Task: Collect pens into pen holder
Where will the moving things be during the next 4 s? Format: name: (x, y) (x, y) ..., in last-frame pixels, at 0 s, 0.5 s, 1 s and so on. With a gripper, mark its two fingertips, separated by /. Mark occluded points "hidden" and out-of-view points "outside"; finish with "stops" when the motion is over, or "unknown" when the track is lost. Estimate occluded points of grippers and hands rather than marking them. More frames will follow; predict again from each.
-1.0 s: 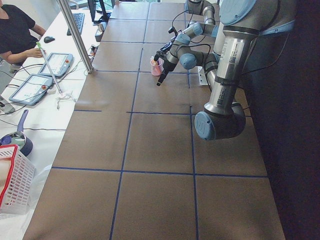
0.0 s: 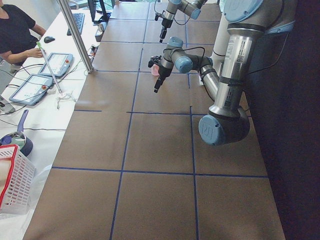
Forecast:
robot's left gripper: (155, 94)/(159, 87) (148, 106)/(154, 97) (135, 134)/(143, 122) (131, 152)/(139, 138) (138, 165)/(143, 148) (140, 165)/(145, 148) (141, 164)/(145, 147) (144, 166)/(148, 149) (142, 167)/(146, 150)
robot's right gripper: (160, 41)/(160, 37) (160, 26)/(157, 21) (162, 11)/(159, 8) (166, 6)/(165, 2) (168, 5)/(167, 1) stops

